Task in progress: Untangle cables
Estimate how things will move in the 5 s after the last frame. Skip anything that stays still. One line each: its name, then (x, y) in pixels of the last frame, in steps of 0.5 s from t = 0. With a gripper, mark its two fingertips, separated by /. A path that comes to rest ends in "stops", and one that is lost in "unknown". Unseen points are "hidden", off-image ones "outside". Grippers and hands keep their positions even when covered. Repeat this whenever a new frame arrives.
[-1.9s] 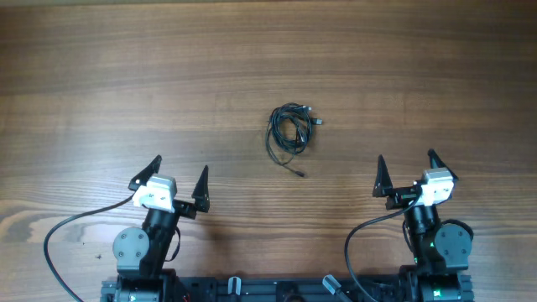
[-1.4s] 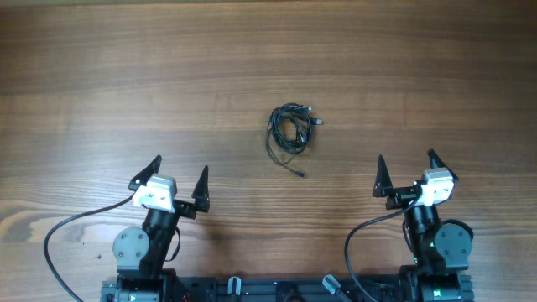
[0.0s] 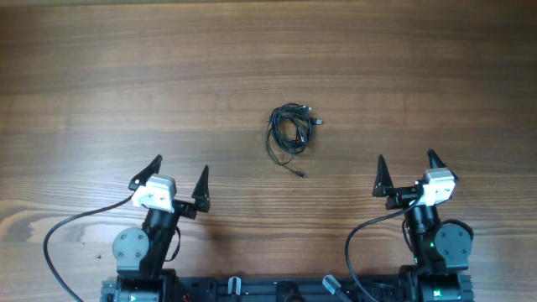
short thin black cable: (291, 131) (291, 131) (291, 131) (291, 131) (291, 131) (291, 131) (292, 131) (293, 131) (300, 132) (306, 138) (308, 149)
long thin black cable: (289, 136) (289, 136) (289, 136) (289, 136) (289, 136) (290, 136) (290, 136) (291, 136) (296, 137) (303, 142) (311, 151)
thick black cable: (292, 128) (292, 128) (292, 128) (292, 128) (292, 128) (292, 128) (293, 129) (294, 129) (300, 132) (304, 140) (300, 155)
robot's left gripper: (162, 156)/(205, 166) (166, 171)/(206, 176) (163, 166)/(204, 163) (164, 144)/(205, 142) (194, 94)/(231, 88) (261, 122)/(286, 123) (271, 119)/(290, 120) (266, 107)/(286, 109) (276, 117)/(278, 117) (297, 118)/(298, 118) (306, 125)/(306, 125)
robot's right gripper: (381, 156)/(427, 151) (376, 156)/(421, 150) (372, 155)/(415, 152) (371, 158)/(413, 162) (369, 145)/(410, 151) (370, 144)/(409, 150) (370, 144)/(409, 150) (370, 144)/(409, 150) (371, 142)/(409, 148) (349, 139)/(382, 145) (332, 137)/(338, 138)

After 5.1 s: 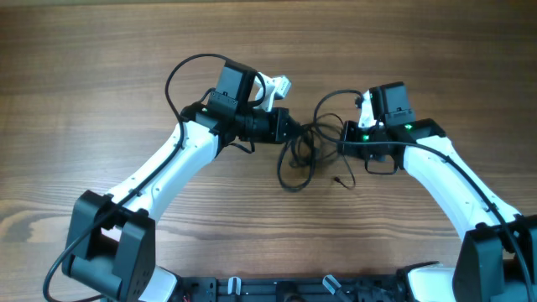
short thin black cable: (309, 151) (323, 149) (310, 141) (305, 138) (305, 138) (306, 138) (308, 141) (311, 144) (304, 146) stops
long thin black cable: (312, 153) (323, 157) (303, 152) (295, 150) (295, 150) (294, 151) (288, 153) (252, 138) (238, 129) (255, 143) (250, 141)
thick black cable: (299, 158) (310, 153) (304, 145) (301, 142) (301, 142) (301, 142) (301, 143) (294, 138) (283, 136) (282, 147) (287, 149)
robot's left gripper: (301, 131)/(301, 131) (238, 125)/(239, 125) (264, 143)/(275, 139) (267, 148)/(282, 141) (265, 147)/(279, 137) (267, 152)/(282, 139) (254, 151)/(254, 151) (167, 114)/(167, 114) (127, 101)/(134, 90) (218, 121)/(236, 111) (262, 144)/(279, 126)
robot's right gripper: (340, 143)/(341, 144) (362, 152)/(363, 152) (322, 135)/(322, 135) (321, 136)/(321, 136) (321, 137)/(321, 137) (321, 137)/(321, 137) (326, 141)/(327, 141) (358, 152)/(358, 153) (348, 149)/(348, 149) (327, 146)/(328, 146) (327, 146)/(327, 146)

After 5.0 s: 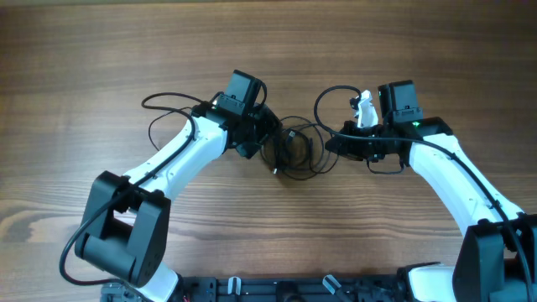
short thin black cable: (304, 149) (303, 149) (298, 145) (293, 144) (298, 148) (302, 148) (302, 148) (302, 148) (302, 148) (301, 150) (298, 161)
long thin black cable: (250, 141) (250, 141) (240, 138) (240, 140) (241, 142) (242, 142) (242, 142) (242, 142) (242, 142) (241, 142) (236, 145)
thick black cable: (287, 149) (281, 152) (272, 142) (271, 145) (273, 149) (274, 150) (274, 150) (274, 150) (274, 150) (274, 152) (271, 159)
robot's left gripper: (262, 144)/(279, 126) (264, 138)/(264, 138) (185, 107)/(189, 101) (222, 126)/(246, 110) (263, 139)/(288, 132) (253, 142)/(280, 134) (278, 153)/(298, 156) (276, 144)/(288, 147) (275, 141)/(286, 144) (280, 148)/(280, 148) (186, 79)/(187, 78)
robot's right gripper: (327, 146)/(327, 146) (330, 148)/(330, 148) (347, 153)/(347, 153) (317, 147)/(317, 147) (305, 143)/(305, 143) (320, 140)/(320, 140) (320, 140)/(320, 140) (320, 140)/(320, 140) (320, 140)/(320, 140) (319, 141)/(323, 143) (344, 151)/(344, 151)

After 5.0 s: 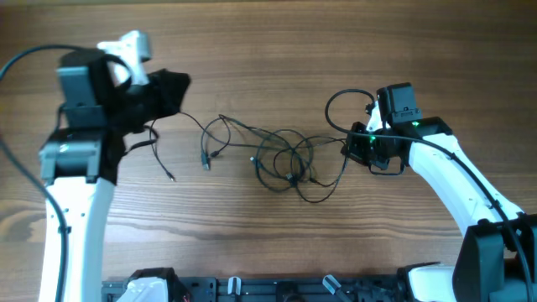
short thin black cable: (298, 161) (287, 152) (287, 143) (286, 137) (249, 118) (195, 108) (224, 111) (243, 106) (244, 112) (244, 113) (250, 124)
long thin black cable: (236, 145) (233, 144) (232, 142) (231, 139) (205, 134) (171, 131) (186, 134) (185, 133) (179, 128) stops
thick black cable: (271, 159) (265, 159) (263, 159) (259, 157) (230, 150) (189, 143) (209, 145) (205, 146) stops
robot's left gripper: (186, 79)/(187, 78) (208, 114)/(227, 105) (253, 150)/(280, 144) (274, 144)/(274, 144) (196, 104)/(196, 104) (190, 84)/(191, 84) (252, 68)/(252, 68) (244, 70)/(244, 70) (253, 68)/(253, 68) (249, 63)/(249, 63) (239, 75)/(250, 66)
robot's right gripper: (344, 151)/(344, 151) (309, 131)/(310, 131) (301, 121)/(301, 121) (301, 121)/(301, 121) (342, 146)/(370, 158) (290, 135)/(307, 135) (269, 139)/(290, 133) (266, 144)/(285, 138) (246, 155)/(260, 142) (246, 139)/(257, 131) (258, 139)/(258, 139)

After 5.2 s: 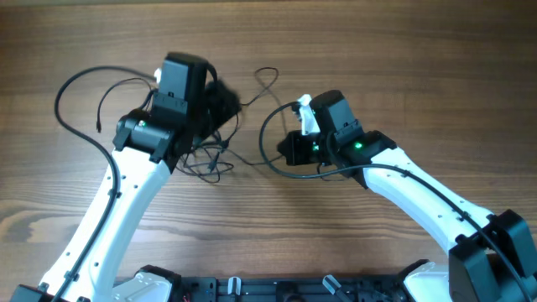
short thin black cable: (253, 128) (286, 126) (304, 124) (304, 124) (336, 133) (381, 139) (383, 128) (425, 107) (478, 112) (494, 121) (502, 130)
long thin black cable: (180, 130) (186, 133) (192, 133) (192, 133) (211, 133) (230, 141) (230, 141) (234, 141) stops
thick black cable: (204, 150) (209, 156) (213, 159) (214, 161) (226, 154) (229, 152) (232, 154) (239, 152) stops
robot's left gripper: (215, 115)/(234, 100) (206, 155)/(227, 140) (207, 183)/(233, 167) (216, 191)/(230, 183) (192, 174)/(192, 173) (156, 176)/(156, 176) (175, 170)/(175, 170) (214, 163)/(214, 163) stops
robot's right gripper: (282, 148)/(282, 148) (338, 145)/(339, 145) (348, 143)/(348, 143) (347, 143)/(347, 144) (391, 152)/(391, 152) (455, 170)/(455, 171) (438, 126)/(438, 126) (488, 80)/(488, 80) outside outside (513, 106)/(513, 107)

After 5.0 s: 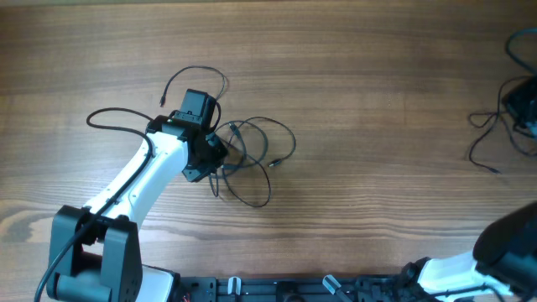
short thin black cable: (502, 130) (496, 136) (484, 160) stops
long thin black cable: (235, 141) (235, 141) (235, 141) (238, 138) (240, 137) (240, 136) (240, 134) (240, 133) (245, 133) (258, 112) (269, 91)
thick black cable: (240, 151) (240, 151) (240, 151) (244, 147) (246, 145) (244, 143) (244, 141) (247, 140) (251, 143) (279, 108) (305, 70)
robot's left gripper: (215, 165)/(215, 165) (214, 168)/(214, 168) (214, 167)/(214, 167) (260, 125)/(260, 125) (240, 119)/(254, 115) (241, 105)/(245, 103) (239, 95)/(241, 92) (249, 82)/(250, 78) (242, 104)/(246, 97) (211, 142)/(219, 135) (216, 142)/(239, 125)
robot's right gripper: (513, 106)/(513, 107) outside (511, 141)/(524, 184) (390, 104)/(422, 122) (304, 123)/(338, 120) (243, 132)/(275, 121) (236, 122)/(266, 119) (244, 119)/(255, 118) (273, 121)/(273, 121) (298, 85)/(298, 85) (298, 32)/(298, 32)

